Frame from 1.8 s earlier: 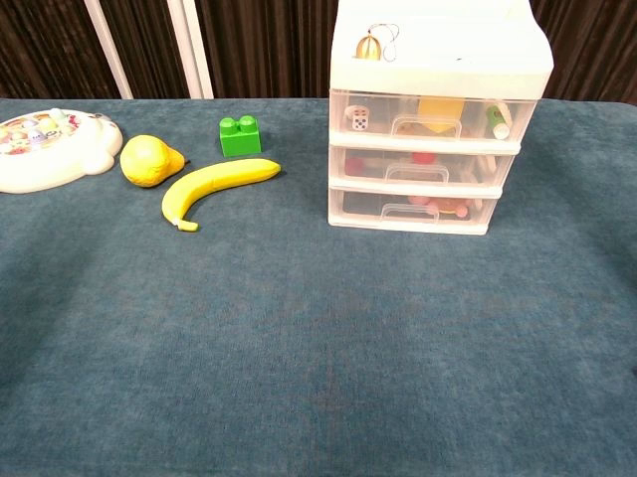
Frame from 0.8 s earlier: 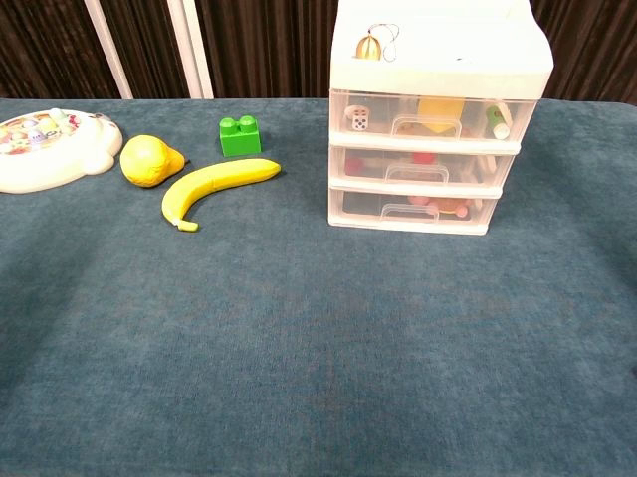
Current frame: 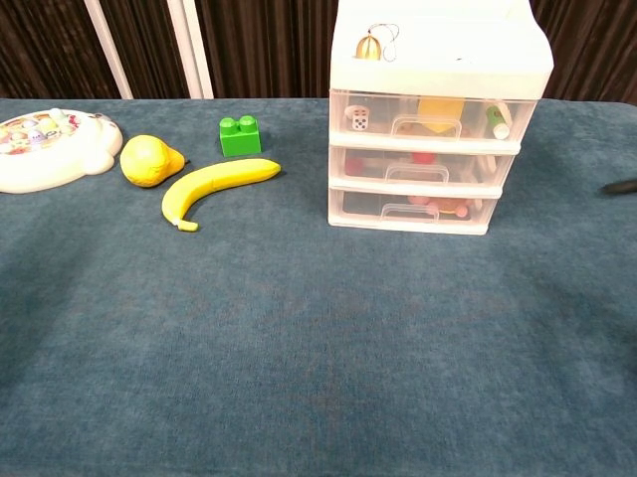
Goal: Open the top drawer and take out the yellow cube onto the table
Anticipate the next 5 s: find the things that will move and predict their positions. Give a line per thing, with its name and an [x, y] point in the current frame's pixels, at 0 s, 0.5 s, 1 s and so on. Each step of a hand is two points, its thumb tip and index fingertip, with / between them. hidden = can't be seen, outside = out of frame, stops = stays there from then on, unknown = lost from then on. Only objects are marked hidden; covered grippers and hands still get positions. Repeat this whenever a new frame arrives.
black and silver robot hand: [635, 241]/[604, 190] [539, 230]/[503, 179] [508, 188]/[480, 145] [470, 174]/[450, 134] [436, 172]/[422, 134] [422, 167]/[410, 132] [409, 164]/[397, 132] [404, 163]/[390, 136] [403, 159]/[390, 131] [400, 165]/[381, 137] [403, 170]/[379, 140]

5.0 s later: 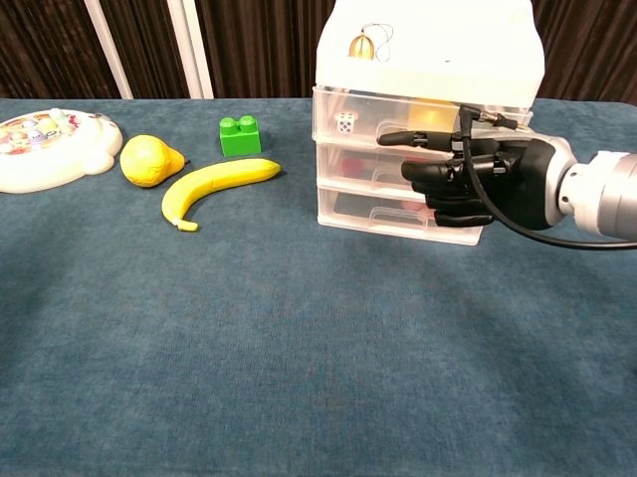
yellow cube: [432, 118] [433, 127] [435, 131] [435, 131] [435, 131] [435, 131] [434, 134] [432, 143] [430, 154] [430, 156] [431, 159]
clear plastic top drawer: [421, 117] [421, 124] [422, 129] [422, 129] [422, 129] [422, 129] [421, 132] [418, 141] [417, 151] stops
black and silver robot hand: [403, 170]/[379, 140] [407, 184]/[380, 152] [417, 191]/[387, 161] [455, 178]/[416, 142] [487, 154]/[443, 116] [493, 137]/[450, 101] [475, 152]/[433, 120] [461, 159]/[417, 136] [465, 161]/[415, 144] [463, 168]/[413, 149] [465, 169]/[414, 152]

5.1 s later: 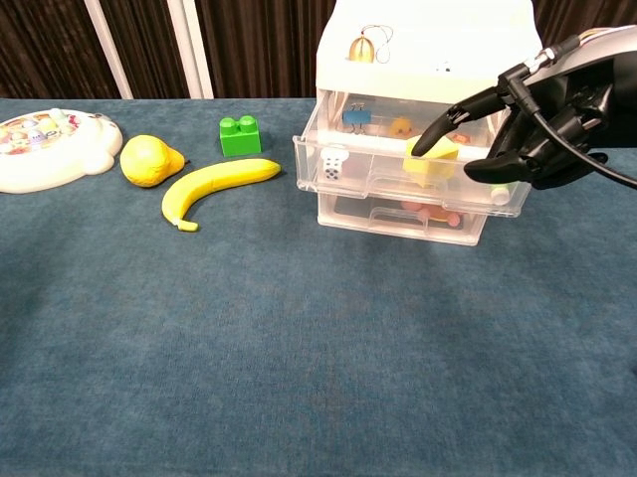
black and silver robot hand: [466, 169]/[414, 153] [470, 163]/[418, 149] [477, 155]/[426, 114] [508, 107]/[442, 48] [507, 124]/[445, 69] [485, 148]/[427, 94] [456, 171]/[399, 123] [449, 175]/[392, 131] [442, 178]/[392, 136] [443, 177]/[395, 136] [441, 182]/[404, 146]

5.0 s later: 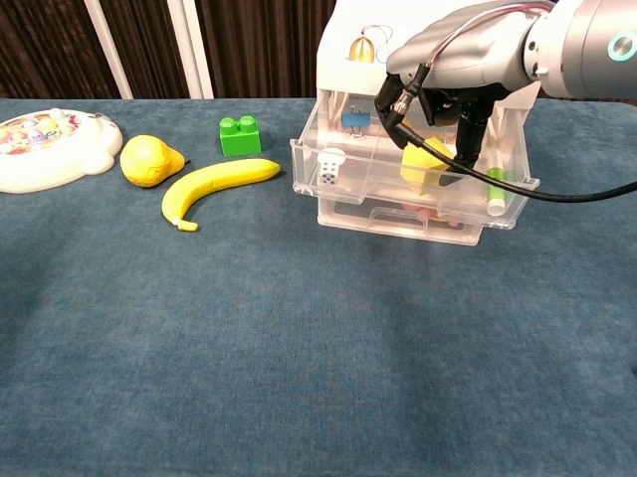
yellow cube: [428, 165] [427, 165] [423, 165] [423, 166] [421, 160] [454, 103] [566, 31] [630, 119] [599, 235] [588, 265] [588, 288]
black and silver robot hand: [441, 182]/[404, 146] [439, 181]/[405, 146] [433, 181]/[403, 145] [433, 182]/[405, 148] [430, 177]/[403, 141] [466, 115]/[441, 79] [575, 40]/[551, 12] [632, 131]/[621, 89] [607, 247]/[584, 212] [596, 276]/[569, 241] [603, 280]/[558, 237]

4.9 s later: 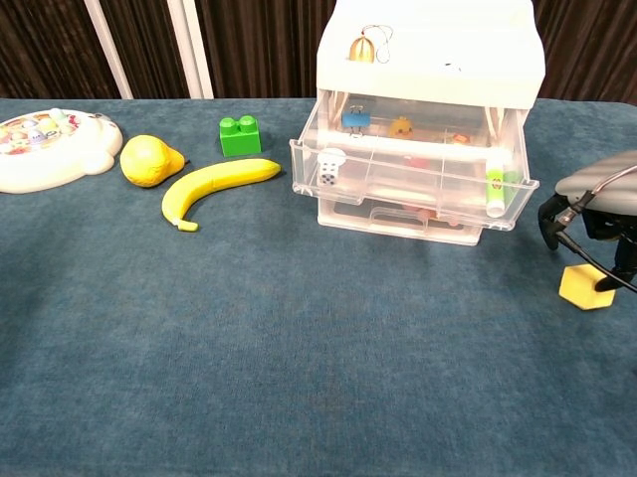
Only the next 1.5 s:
black and silver robot hand: [597, 288]/[553, 246] [628, 245]/[576, 197] outside outside

